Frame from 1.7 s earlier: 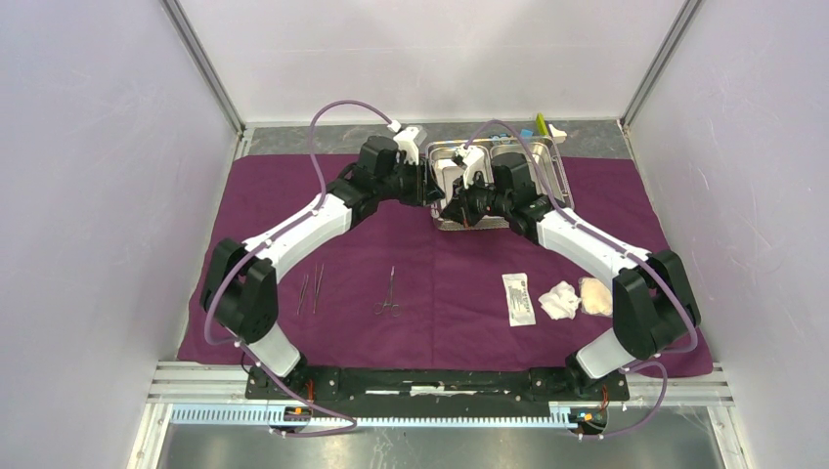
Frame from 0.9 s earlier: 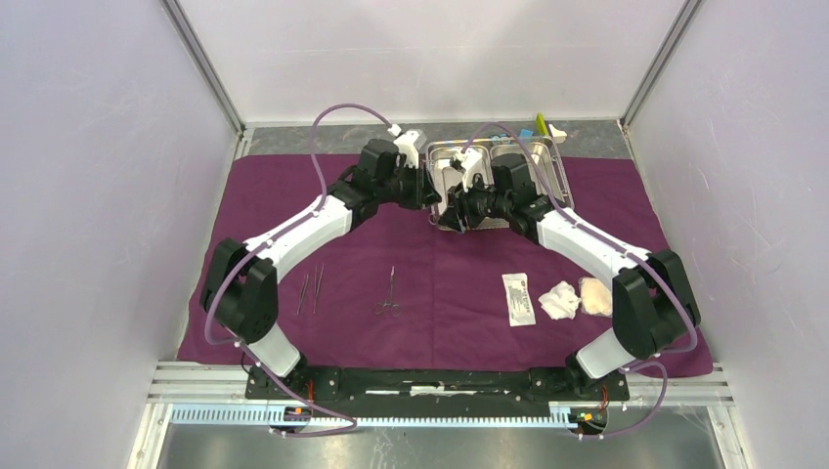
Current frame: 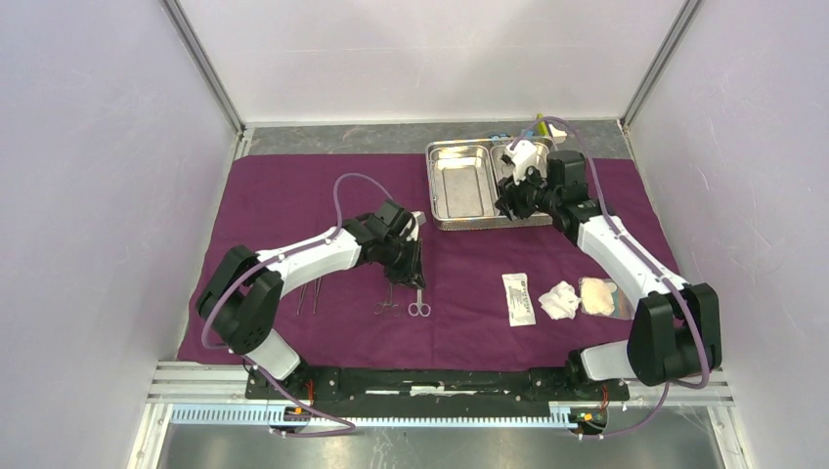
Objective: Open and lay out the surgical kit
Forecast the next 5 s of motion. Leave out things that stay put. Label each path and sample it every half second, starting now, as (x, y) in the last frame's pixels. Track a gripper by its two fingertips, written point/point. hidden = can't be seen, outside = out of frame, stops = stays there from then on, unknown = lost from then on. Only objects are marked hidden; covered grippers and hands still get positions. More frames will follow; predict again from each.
robot's left gripper: (422, 287)/(424, 287) (420, 288)/(423, 288) (419, 288)/(422, 288) (418, 288)/(420, 287) (417, 288)/(419, 288) (416, 289)/(419, 289) (416, 289)/(420, 289) (415, 288)/(422, 288) (414, 284)/(423, 283) (429, 268)/(437, 267) (423, 272)/(431, 271)

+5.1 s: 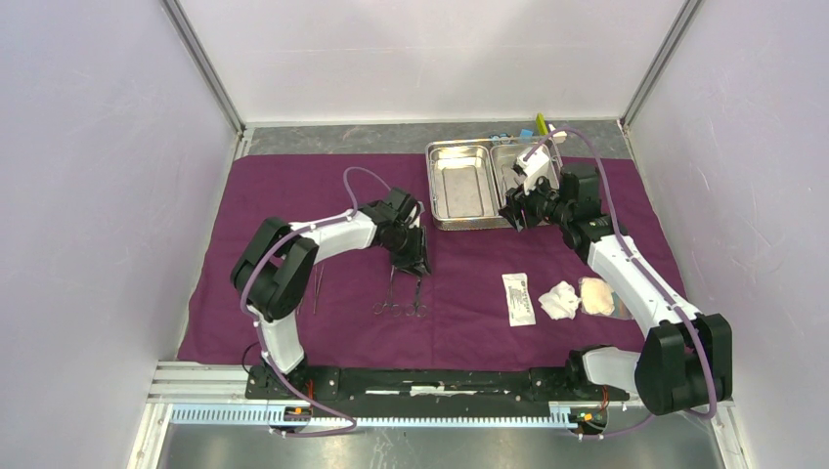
robot's left gripper: (422, 274)/(430, 273) (418, 275)/(426, 274) (416, 263)/(426, 263) (402, 288)/(413, 289) (403, 297)/(413, 296) (405, 305)/(414, 303) (408, 291)/(420, 289) (378, 260)/(388, 262) (352, 261)/(361, 278) (340, 287)/(342, 307) (337, 300)/(338, 319)
robot's right gripper: (499, 210)/(514, 197) (499, 210)/(514, 197) (499, 210)/(513, 198) (500, 212)/(514, 199) (503, 213)/(518, 201) (506, 211)/(521, 199) (506, 213)/(520, 200) (496, 204)/(509, 191) (417, 178)/(426, 163) (383, 195)/(391, 183) (388, 201)/(397, 191)

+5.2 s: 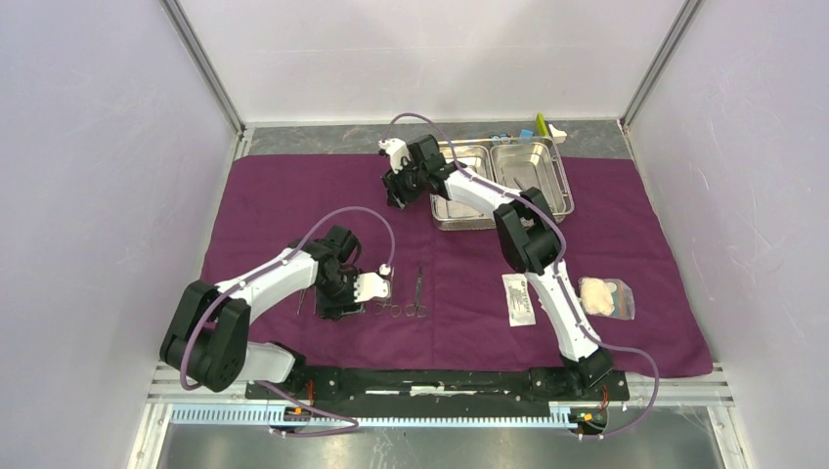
robot's left gripper: (337, 300)/(337, 319) (336, 301)/(336, 319) (338, 303)/(336, 321) (336, 305)/(333, 324) (342, 254)/(347, 273) (351, 216)/(364, 228) (351, 214)/(364, 225) (349, 213)/(362, 224) (346, 211)/(359, 223) (347, 209)/(361, 221) (374, 191)/(387, 202)
robot's right gripper: (389, 203)/(399, 193) (392, 197)/(402, 188) (394, 195)/(405, 186) (390, 197)/(401, 184) (391, 175)/(401, 157) (431, 204)/(441, 185) (456, 267)/(460, 250) (467, 288)/(469, 272) (468, 291)/(470, 275) (470, 294)/(472, 278) (473, 286)/(475, 269)

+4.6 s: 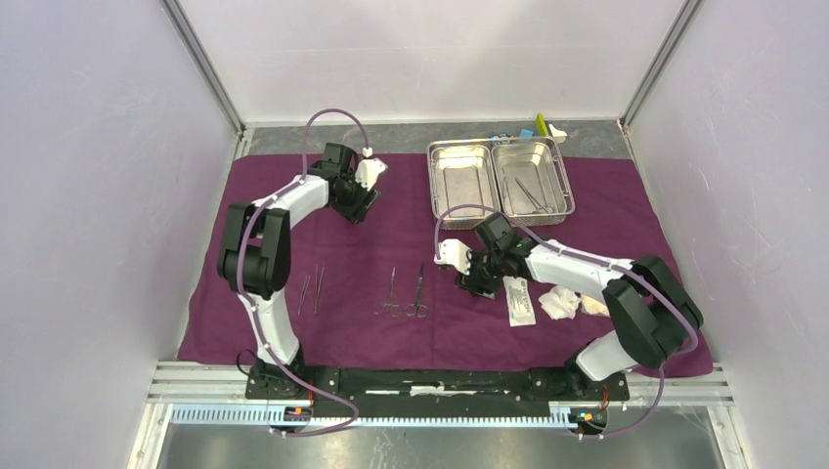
robot's left gripper: (350, 208)/(364, 219) (377, 193)/(390, 205) (377, 189)/(390, 200) (371, 192)/(385, 204) (343, 173)/(361, 184) (310, 180)/(329, 184) (306, 188)/(325, 190) (320, 176)/(339, 179) (325, 176)/(344, 180) (317, 167)/(342, 175) (312, 169)/(339, 176)
robot's right gripper: (471, 294)/(472, 277) (474, 285)/(477, 267) (481, 286)/(484, 269) (491, 279)/(495, 262) (501, 223)/(513, 206) (540, 195)/(559, 182) (538, 163)/(554, 154) (525, 190)/(537, 181) (524, 194)/(531, 188) (526, 190)/(527, 190) (527, 175)/(527, 175)

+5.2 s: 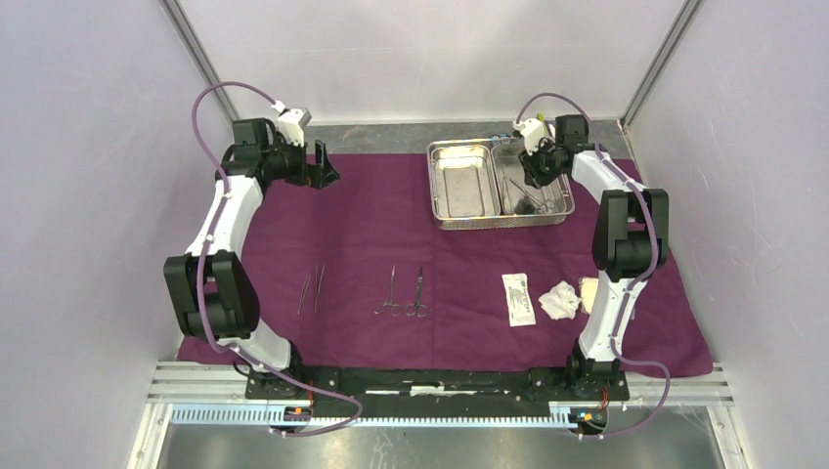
robot's right gripper: (526, 181)/(532, 177) (528, 205)/(541, 191) (535, 203)/(539, 199) (534, 195)/(534, 195) (526, 189)/(533, 183) (518, 199)/(526, 187) (523, 195)/(526, 190) (525, 186)/(525, 186) (524, 179)/(526, 176) (529, 194)/(540, 183) (531, 183)/(542, 172)

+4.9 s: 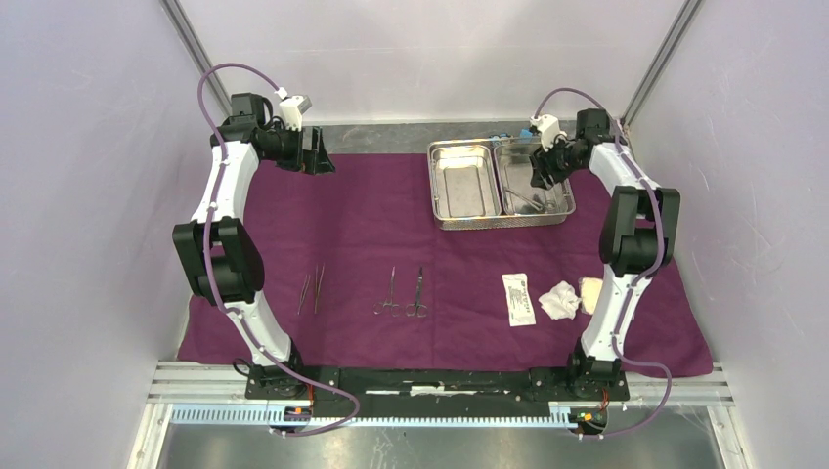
robot's left gripper: (310, 164)/(334, 169) (310, 164)/(335, 169) (311, 165)/(335, 168) (311, 165)/(335, 169) (312, 164)/(336, 168) (312, 164)/(336, 168) (314, 165)/(337, 168) (314, 165)/(338, 167) (314, 164)/(337, 166) (318, 165)/(340, 168) (334, 151)/(351, 152)
robot's right gripper: (531, 183)/(543, 172) (506, 191)/(514, 180) (506, 188)/(511, 181) (509, 182)/(509, 182) (511, 179)/(511, 179) (511, 174)/(514, 171) (504, 186)/(511, 179) (506, 185)/(509, 180) (510, 180)/(510, 180) (519, 175)/(519, 175) (516, 154)/(516, 154)

